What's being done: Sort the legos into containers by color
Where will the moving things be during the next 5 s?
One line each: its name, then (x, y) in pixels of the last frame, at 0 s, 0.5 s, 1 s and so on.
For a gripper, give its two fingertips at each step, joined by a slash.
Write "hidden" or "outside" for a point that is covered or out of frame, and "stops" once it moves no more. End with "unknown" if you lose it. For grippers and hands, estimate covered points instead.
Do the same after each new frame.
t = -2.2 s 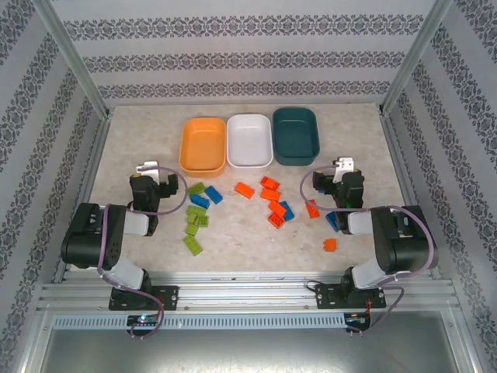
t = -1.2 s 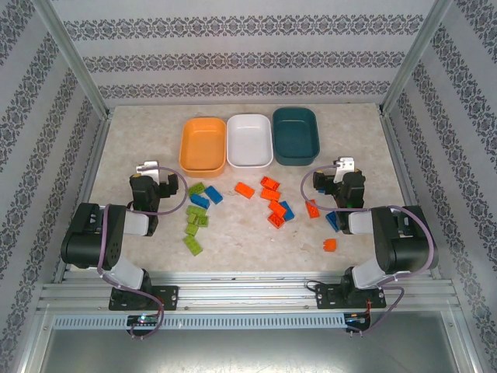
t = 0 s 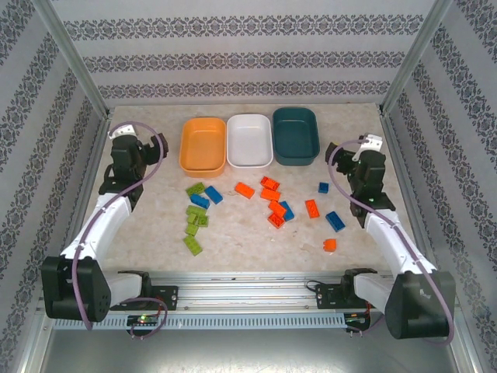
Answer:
small blue lego brick: (323, 187) (323, 187) hidden hidden (323, 187) (323, 187) (322, 187) (322, 188) (297, 175) (271, 162) (245, 149)
robot's left gripper: (130, 147)/(157, 138) (169, 169)/(193, 165) (190, 187)/(212, 188) (191, 188)/(213, 191) (190, 189)/(213, 192) (198, 193)/(219, 198) (199, 194)/(220, 200) (200, 195)/(221, 202) (199, 194)/(221, 201) (198, 193)/(220, 200) (195, 192)/(217, 200)
robot's right gripper: (336, 144)/(363, 152) (319, 172)/(346, 182) (312, 201)/(335, 207) (314, 189)/(330, 194) (315, 186)/(329, 190) (316, 186)/(328, 189) (317, 185)/(326, 188) (318, 185)/(325, 188) (316, 168)/(322, 171) (276, 148)/(282, 151) (242, 146)/(248, 148)

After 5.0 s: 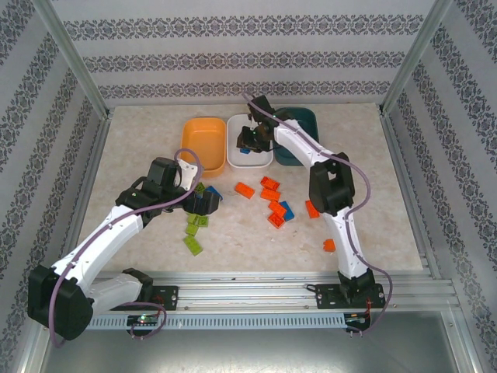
small blue lego brick: (245, 149) (242, 151) (239, 153) stops
long orange lego brick: (312, 208) (312, 208) (312, 208) (312, 208) (312, 208) (315, 209) (312, 192) (303, 174) (292, 158) (283, 145) (283, 145)
robot's left gripper: (194, 192)/(217, 200) (193, 191)/(216, 199) (193, 191)/(216, 200) (208, 203)/(228, 214) stops
robot's right gripper: (242, 147)/(248, 148) (239, 149)/(249, 152) (255, 139)/(273, 142) (297, 211)/(317, 213) (305, 209)/(322, 212) (308, 207)/(320, 209) (307, 197)/(316, 199) (295, 128)/(303, 131) (281, 136)/(292, 140) (298, 136)/(317, 142) (324, 205)/(344, 214)

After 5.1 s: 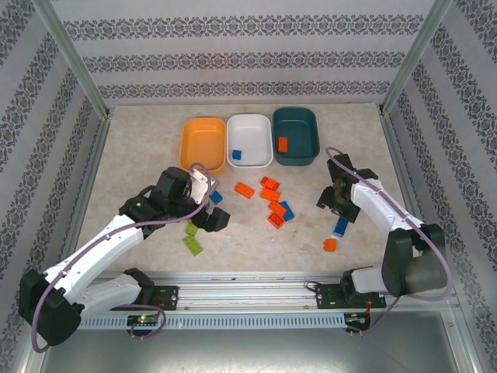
long blue lego brick: (341, 226) (338, 224) (329, 222) (295, 188) (258, 151) (248, 145) (246, 149) stops
robot's left gripper: (209, 202)/(229, 216) (208, 201)/(228, 216) (208, 201)/(228, 216) (199, 197)/(222, 211) (185, 189)/(211, 203) (185, 189)/(211, 203) (185, 189)/(211, 204) stops
robot's right gripper: (326, 206)/(345, 216) (330, 215)/(345, 226) (330, 215)/(336, 219) (306, 171)/(312, 175) (252, 124)/(258, 127) (247, 139)/(256, 141) (247, 131)/(261, 134) (301, 192)/(319, 198) (317, 224)/(337, 233) (317, 233)/(336, 242) (314, 238)/(327, 244)

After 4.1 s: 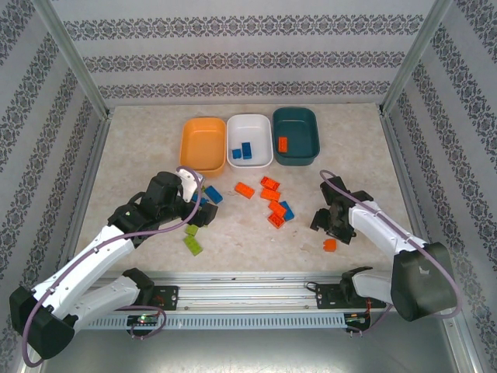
small orange lego brick: (330, 245) (326, 244) (322, 244) (317, 232) (308, 174) (293, 140) (292, 148) stops
robot's left gripper: (189, 191)/(214, 206) (189, 191)/(213, 206) (188, 191)/(213, 206) (188, 191)/(213, 206) (188, 191)/(213, 206) (191, 193)/(215, 208) (193, 194)/(216, 210) (196, 194)/(219, 210) (182, 186)/(207, 194) (186, 184)/(207, 187) (187, 185)/(208, 188)
robot's right gripper: (318, 228)/(338, 237) (316, 236)/(333, 243) (316, 239)/(325, 243) (315, 234)/(321, 237) (306, 163)/(312, 166) (290, 135)/(296, 138) (292, 130)/(305, 137) (247, 180)/(262, 179) (240, 198)/(254, 192) (238, 193)/(252, 187) (242, 194)/(250, 190)

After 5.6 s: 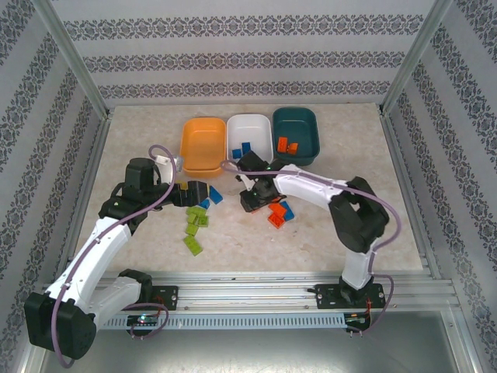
long orange lego brick: (253, 204) (270, 177) (289, 147) (295, 136) (295, 137) (295, 137) (295, 137) (295, 137) (295, 137) hidden (295, 137)
long orange lego brick: (276, 220) (276, 220) (276, 220) (276, 220) (276, 220) (276, 220) (276, 220) (276, 221) (276, 221) hidden (293, 134)
robot's left gripper: (187, 185)/(208, 188) (187, 185)/(208, 188) (188, 186)/(209, 189) (189, 186)/(210, 190) (204, 199)/(224, 208) stops
robot's right gripper: (249, 206)/(255, 203) (262, 148)/(269, 148) (294, 134)/(300, 135) (292, 129)/(306, 131) (279, 188)/(294, 186) (273, 215)/(287, 214) (267, 217)/(280, 216) (266, 225)/(279, 222) (271, 223)/(277, 222) (270, 186)/(275, 185) (291, 134)/(296, 135)

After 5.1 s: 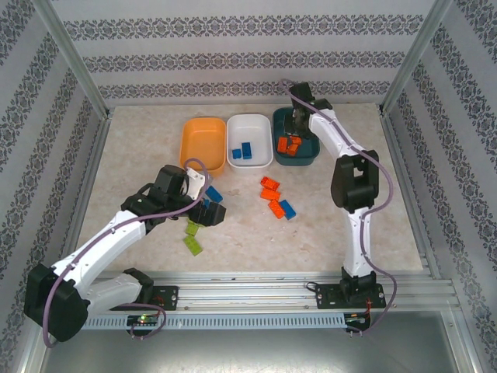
long orange lego brick: (293, 134) (280, 137) stops
robot's right gripper: (291, 132)/(296, 133) (287, 132)/(300, 134) (284, 128)/(300, 130) (270, 205)/(286, 204) (266, 207)/(281, 205) (264, 209)/(279, 208) (266, 213)/(281, 210) (270, 214)/(285, 211) (261, 216)/(276, 212) (266, 218)/(280, 214) (267, 218)/(274, 216)

